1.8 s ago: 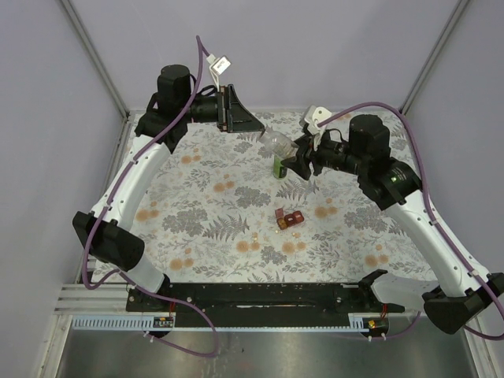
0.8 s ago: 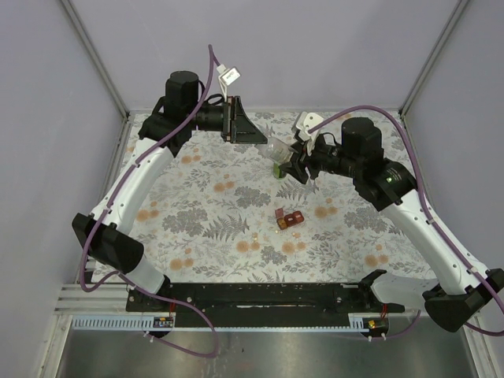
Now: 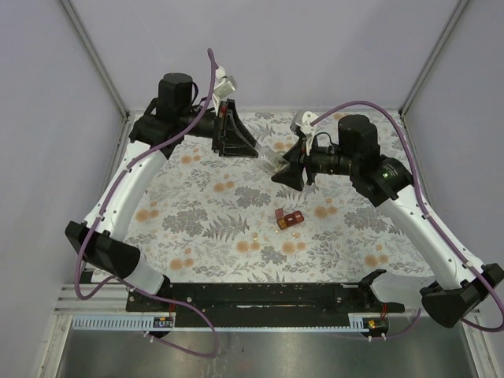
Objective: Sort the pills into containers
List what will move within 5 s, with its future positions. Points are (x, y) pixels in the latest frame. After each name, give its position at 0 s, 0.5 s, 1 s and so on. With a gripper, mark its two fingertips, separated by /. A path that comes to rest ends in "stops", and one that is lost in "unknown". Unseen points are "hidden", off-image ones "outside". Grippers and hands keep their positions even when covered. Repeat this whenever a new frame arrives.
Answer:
clear pill bottle: (270, 160) (264, 171) (262, 171) (264, 166) (270, 162) (272, 161) (274, 161) (274, 163) (272, 172) (266, 176) (264, 171)
robot's left gripper: (259, 146)/(259, 153) (255, 158)/(254, 170) (254, 160)/(253, 173) (257, 144)/(259, 170) (249, 140)/(258, 149) (254, 146)/(262, 149) (259, 149)/(264, 151) (261, 152)/(265, 155) (259, 158)/(260, 165) (255, 161)/(255, 174) (255, 158)/(254, 170)
robot's right gripper: (271, 177)/(278, 162) (269, 188)/(271, 175) (268, 190)/(270, 178) (269, 183)/(272, 170) (275, 180)/(282, 164) (277, 178)/(285, 161) (278, 177)/(286, 160) (278, 180)/(286, 164) (275, 188)/(281, 174) (272, 191)/(276, 179) (270, 189)/(274, 178)

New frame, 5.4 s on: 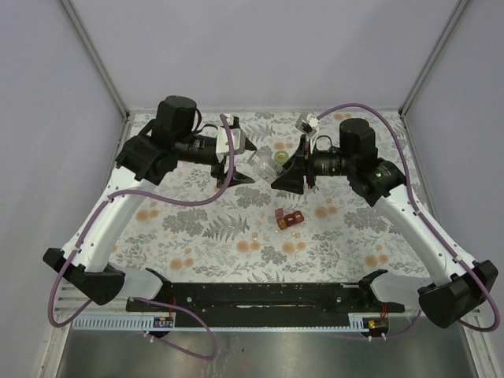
robot's left gripper: (257, 150)/(256, 180) (250, 137)/(256, 159) (255, 144)/(262, 155) (258, 155)/(264, 160) (261, 160)/(264, 163) (256, 164)/(257, 172) (255, 164)/(256, 173) (261, 154)/(262, 171) (255, 152)/(257, 163) (257, 157)/(257, 165) (258, 155)/(259, 162)
robot's right gripper: (271, 185)/(275, 173) (275, 181)/(280, 166) (275, 182)/(282, 166) (276, 181)/(283, 165) (276, 182)/(283, 165) (272, 187)/(278, 171) stops

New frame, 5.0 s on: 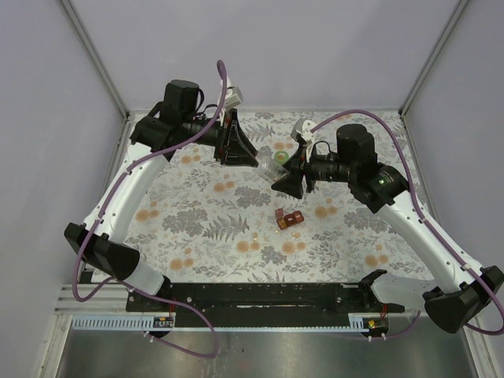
clear pill bottle: (270, 168) (269, 167) (247, 164) (231, 166) (226, 168) stops
robot's left gripper: (258, 155)/(259, 162) (258, 155)/(259, 163) (236, 146)/(240, 155) (223, 158)/(229, 165) (219, 157)/(225, 165) (219, 156)/(225, 163) (219, 157)/(226, 165) (212, 145)/(227, 163) (202, 124)/(221, 144) (202, 130)/(221, 149) (202, 130)/(221, 149)
robot's right gripper: (271, 186)/(277, 171) (270, 189)/(280, 164) (276, 186)/(288, 160) (287, 194)/(302, 171) (295, 205)/(310, 182) (296, 205)/(311, 182) (296, 207)/(310, 184) (304, 220)/(312, 195) (307, 225)/(305, 201) (304, 224)/(297, 202) (304, 226)/(296, 206)

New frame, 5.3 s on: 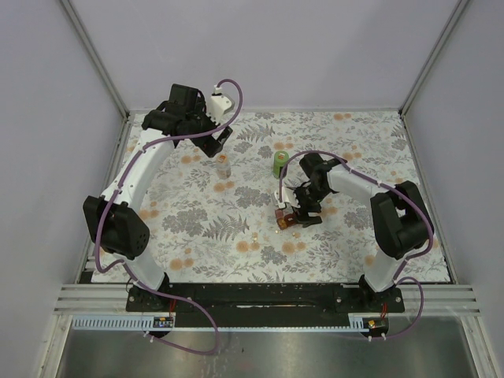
red pill organizer: (289, 219) (289, 219) (289, 219) (289, 219) (289, 219) (288, 216) (286, 209) (285, 204) (283, 201) stops
robot's left gripper: (203, 130)/(221, 149) (203, 130)/(221, 149) (203, 130)/(221, 149) (203, 130)/(221, 149) (203, 130)/(222, 149) (206, 138)/(224, 156) (220, 145)/(238, 157) (243, 167)/(257, 169) (264, 181)/(277, 176) (272, 190)/(283, 184) (274, 188)/(284, 180)
robot's right gripper: (304, 227)/(296, 208) (303, 224)/(296, 206) (302, 227)/(295, 210) (302, 227)/(296, 211) (301, 226)/(297, 214) (300, 225)/(296, 213) (297, 217)/(294, 205) (297, 214)/(296, 201) (294, 212)/(294, 200) stops

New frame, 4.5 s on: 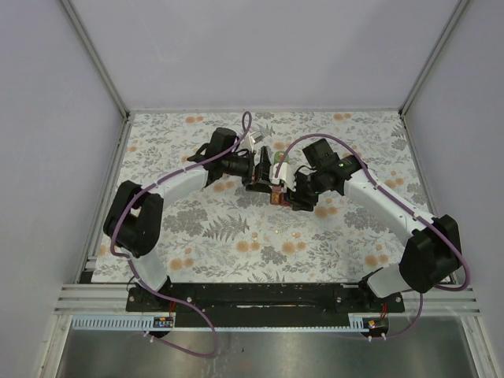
robot's left gripper: (272, 191)/(283, 184) (274, 188)/(284, 180) (274, 192)/(282, 179) (276, 191)/(283, 177) (274, 193)/(281, 178) (274, 195)/(281, 181) (276, 197)/(283, 183) (276, 193)/(282, 178) (275, 190)/(280, 173) (275, 193)/(280, 176) (279, 198)/(285, 181)

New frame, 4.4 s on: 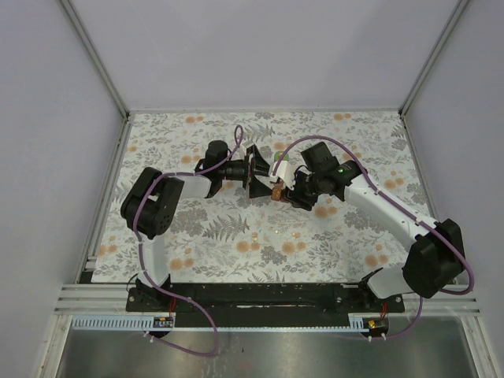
robot's left gripper: (275, 193)/(280, 175) (278, 197)/(284, 180) (279, 200)/(285, 184) (278, 201)/(284, 187) (278, 200)/(282, 191) stops

